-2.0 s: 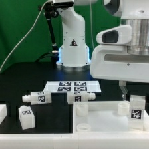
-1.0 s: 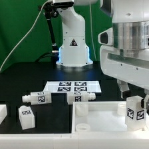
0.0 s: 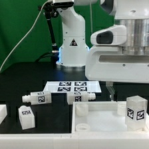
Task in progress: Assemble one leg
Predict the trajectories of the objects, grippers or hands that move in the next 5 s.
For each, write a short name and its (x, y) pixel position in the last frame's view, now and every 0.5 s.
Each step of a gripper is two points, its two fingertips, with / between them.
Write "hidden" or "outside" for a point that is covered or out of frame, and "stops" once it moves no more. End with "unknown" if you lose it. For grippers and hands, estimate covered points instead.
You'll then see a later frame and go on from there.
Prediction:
gripper: (118, 100)/outside (121, 103)/outside (128, 103)/(141, 102) (128, 103)/(141, 103) (129, 103)/(142, 105) (135, 101)/(144, 105) (129, 98)/(147, 108) (124, 100)/outside (124, 101)/outside (120, 104)/outside (128, 104)/(141, 104)

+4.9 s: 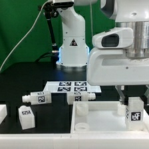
white table leg with tags: (135, 115) (135, 115) (136, 115) (136, 115) (136, 115) (136, 115) (136, 115) (136, 115) (136, 115) (135, 115) (125, 114)
white square tabletop: (110, 118) (111, 119) (111, 119) (111, 119) (111, 119) (111, 119) (111, 119) (111, 119) (111, 119) (110, 118) (102, 116)
gripper: (127, 104)/(141, 104) (129, 103)/(143, 104) (130, 102)/(141, 105) (132, 102)/(140, 106) (127, 98)/outside (123, 101)/outside (124, 103)/outside (123, 105)/outside (129, 105)/(142, 104) (129, 104)/(143, 105) (120, 102)/(133, 106)

